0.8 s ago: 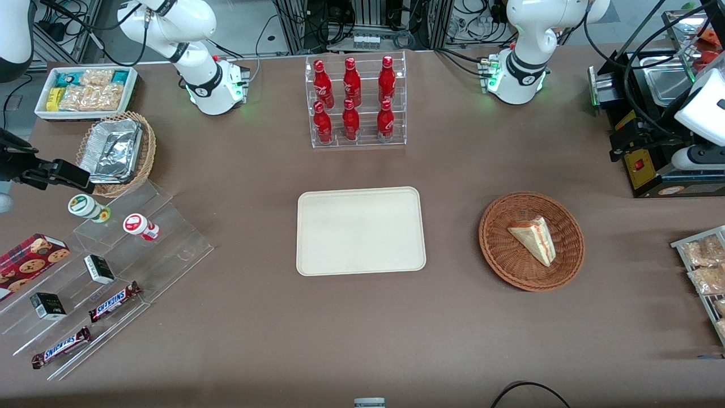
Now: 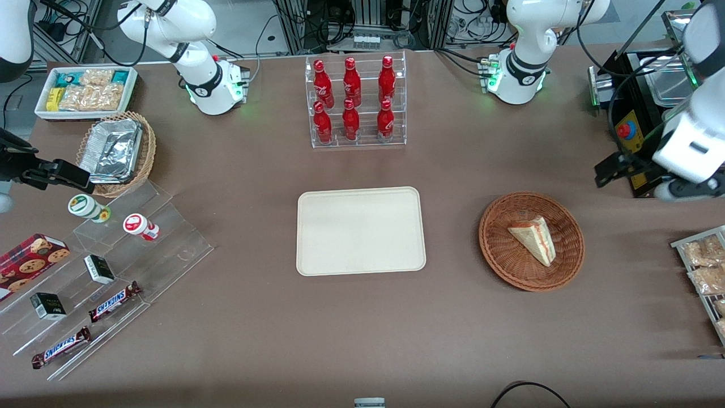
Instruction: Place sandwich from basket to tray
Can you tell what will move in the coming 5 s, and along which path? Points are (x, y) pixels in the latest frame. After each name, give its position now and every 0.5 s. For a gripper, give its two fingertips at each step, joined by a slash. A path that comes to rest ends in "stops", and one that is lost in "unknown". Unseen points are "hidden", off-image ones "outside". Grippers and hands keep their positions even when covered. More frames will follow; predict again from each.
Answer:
triangular sandwich: (535, 239) (535, 239) (535, 239) (535, 239) (535, 239) (535, 240) (536, 240) (539, 240) (516, 236) (467, 237) (410, 242)
gripper: (599, 183)/(644, 178) (574, 207)/(610, 195) (549, 229)/(576, 212) (531, 230)/(556, 214) (525, 230)/(551, 214) (523, 232)/(548, 216) (523, 234)/(546, 221) (538, 232)/(547, 227) (523, 223)/(529, 221) (464, 220)/(470, 219) (404, 225)/(410, 225)

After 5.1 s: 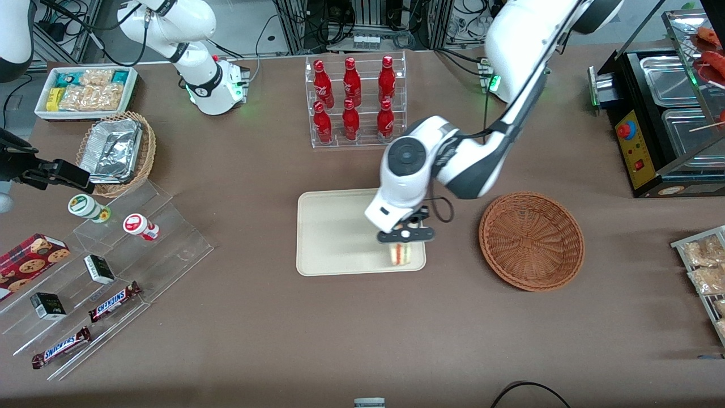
triangular sandwich: (400, 243) (376, 238) (361, 231) (357, 227) stops
gripper: (397, 226)/(402, 225) (371, 224)/(376, 224) (361, 218)/(366, 218) (356, 215)/(362, 215) (343, 218)/(370, 218) (344, 214)/(378, 212) (396, 215)/(435, 205) (462, 204)/(504, 192) (535, 165)/(584, 158) (593, 140)/(646, 138) (624, 129)/(677, 127)

